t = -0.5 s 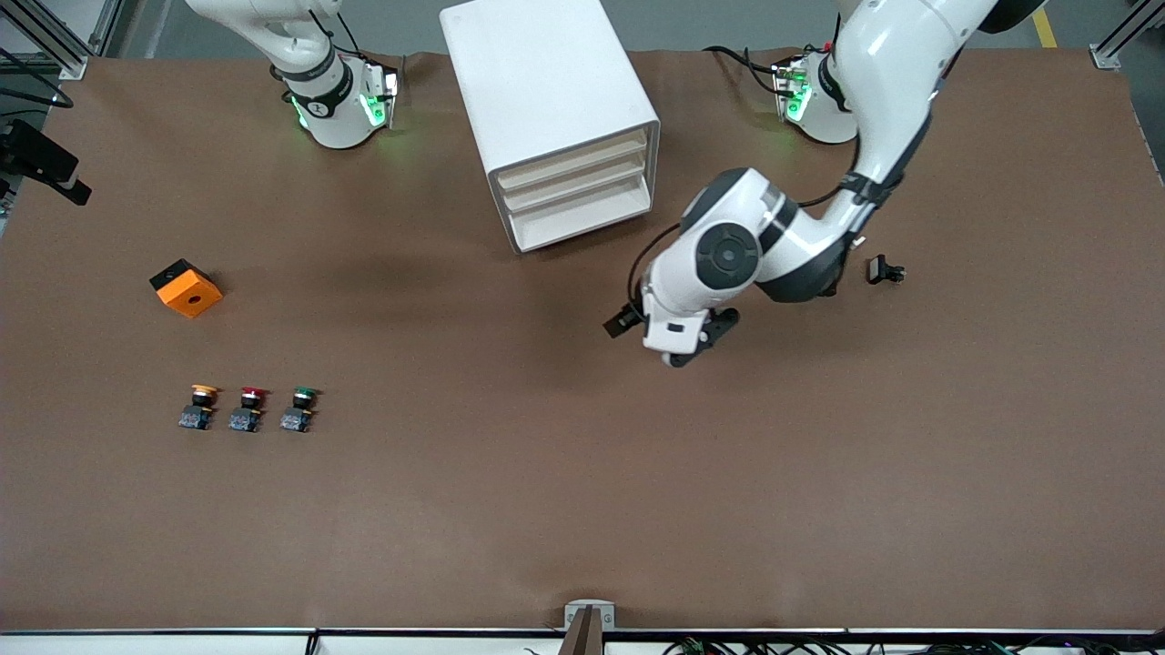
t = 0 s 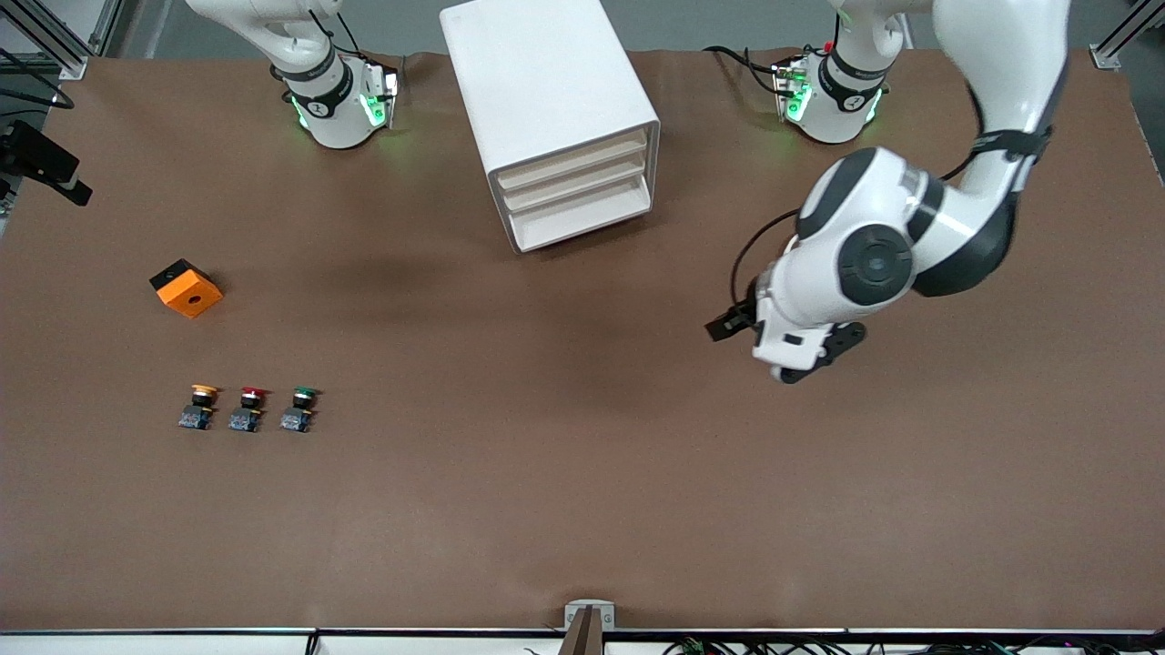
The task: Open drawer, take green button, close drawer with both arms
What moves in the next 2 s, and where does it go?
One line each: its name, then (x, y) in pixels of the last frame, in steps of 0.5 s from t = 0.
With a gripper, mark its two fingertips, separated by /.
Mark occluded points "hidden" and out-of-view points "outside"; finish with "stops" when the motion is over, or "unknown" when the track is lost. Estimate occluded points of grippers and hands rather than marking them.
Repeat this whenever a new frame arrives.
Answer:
robot's left gripper: (720, 325)/(768, 296) (828, 297)/(887, 277) (924, 244)/(990, 234) (1000, 212)/(1072, 207) (1003, 208)/(1078, 204)

